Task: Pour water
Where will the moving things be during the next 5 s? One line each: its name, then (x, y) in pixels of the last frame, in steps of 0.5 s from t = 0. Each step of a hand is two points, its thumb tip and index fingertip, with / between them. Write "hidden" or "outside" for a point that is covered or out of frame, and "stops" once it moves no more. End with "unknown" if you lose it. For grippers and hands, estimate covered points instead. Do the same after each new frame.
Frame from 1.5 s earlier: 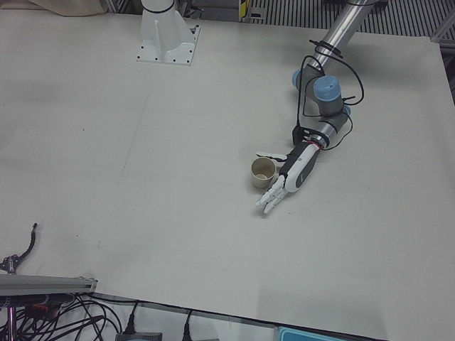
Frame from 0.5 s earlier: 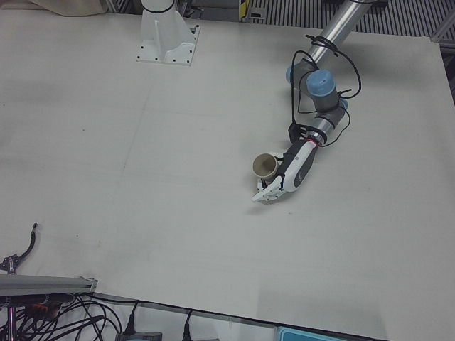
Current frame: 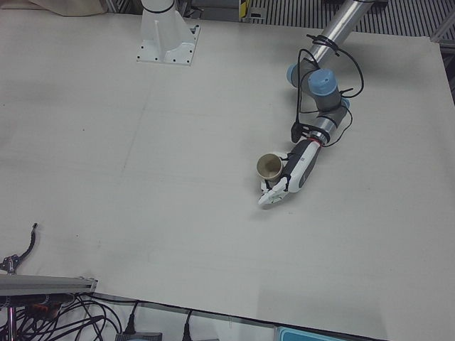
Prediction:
white five-fingered robot hand: (264, 157)/(259, 203) (262, 152)/(254, 196) (260, 148)/(250, 190) (261, 148)/(251, 190) (262, 149)/(253, 189) (264, 149)/(254, 189) (266, 149)/(256, 188) stops

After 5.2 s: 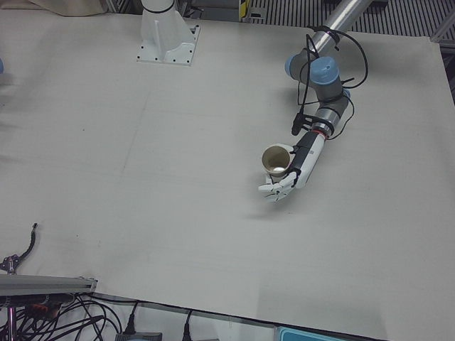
beige cup: (277, 162) (277, 162) (277, 162) (277, 162) (277, 163) (278, 163) (278, 163) (278, 163) (278, 163) (233, 159) (187, 154)
white five-fingered robot hand: (267, 149)/(259, 188) (267, 149)/(259, 188) (267, 150)/(259, 188) (267, 150)/(259, 188) (268, 150)/(260, 189) (268, 151)/(261, 189) (268, 151)/(261, 188) (268, 151)/(260, 188) (267, 151)/(260, 188) (227, 146)/(210, 181) (185, 142)/(159, 174)

